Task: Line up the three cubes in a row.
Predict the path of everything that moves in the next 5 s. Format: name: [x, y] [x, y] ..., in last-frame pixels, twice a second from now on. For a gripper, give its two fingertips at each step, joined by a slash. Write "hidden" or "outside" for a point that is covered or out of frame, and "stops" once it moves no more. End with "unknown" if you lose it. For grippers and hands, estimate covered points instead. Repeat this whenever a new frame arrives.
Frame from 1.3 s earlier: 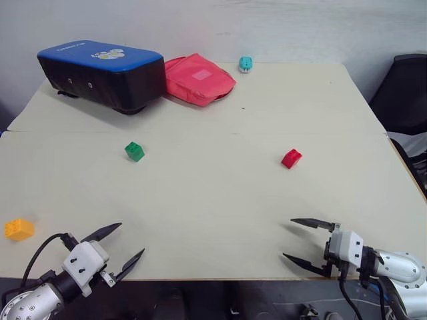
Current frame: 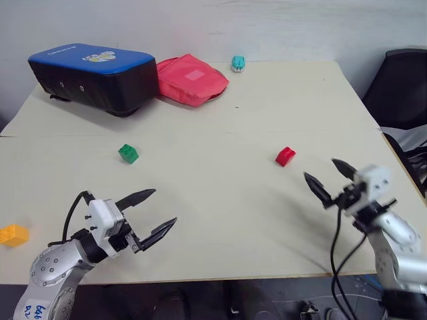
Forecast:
red toy brick: [286, 157] [287, 157] [281, 165] [250, 208] [245, 215] [247, 214] [247, 215] [247, 213] [247, 213] [249, 213] [252, 213]
green toy brick: [129, 154] [129, 153] [129, 153] [128, 154] [130, 153] [133, 152] [134, 152] [133, 150] [164, 180] [188, 199] [205, 209]
yellow toy brick: [14, 235] [15, 235] [14, 235] [13, 236] [15, 233] [18, 230] [14, 231] [16, 229] [18, 228] [23, 224] [27, 221]
left gripper: [156, 190]/[177, 217] [160, 189]/[180, 216] [159, 189]/[179, 216] [152, 197]/[172, 223] [110, 213]/[137, 229] [59, 232]/[94, 236] [94, 158]/[119, 166] [124, 144]/[140, 151] [165, 174]/[170, 188] [191, 191]/[193, 207] [208, 201]/[209, 218]
right gripper: [332, 159]/[304, 173] [303, 149]/[285, 160] [280, 156]/[270, 166] [241, 201]/[241, 215] [251, 198]/[249, 219] [273, 182]/[267, 212] [280, 173]/[270, 205] [281, 171]/[268, 203] [281, 182]/[271, 217] [280, 193]/[273, 230] [280, 202]/[274, 239]

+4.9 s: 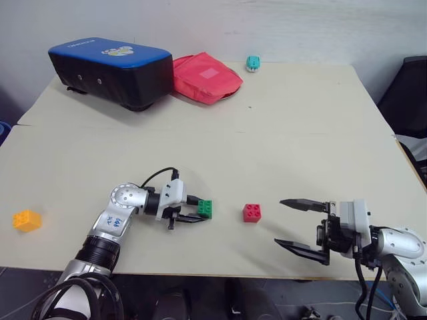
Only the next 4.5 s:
yellow toy brick: [27, 221] [26, 221] [25, 222] [26, 224] [24, 226] [23, 224] [103, 209] [164, 208] [166, 214] [162, 215]
left gripper: [208, 201]/[209, 218] [185, 201]/[189, 223] [155, 200]/[164, 229] [50, 239]/[63, 247] [0, 239]/[22, 232] [8, 220]/[30, 212] [100, 202]/[110, 208] [168, 199]/[171, 215] [173, 205]/[173, 222] [169, 207]/[168, 223]
right gripper: [280, 202]/[274, 239] [281, 204]/[276, 241] [283, 206]/[279, 244] [281, 198]/[277, 236] [275, 196]/[273, 234] [270, 195]/[267, 234] [273, 201]/[270, 243] [280, 209]/[277, 251] stops

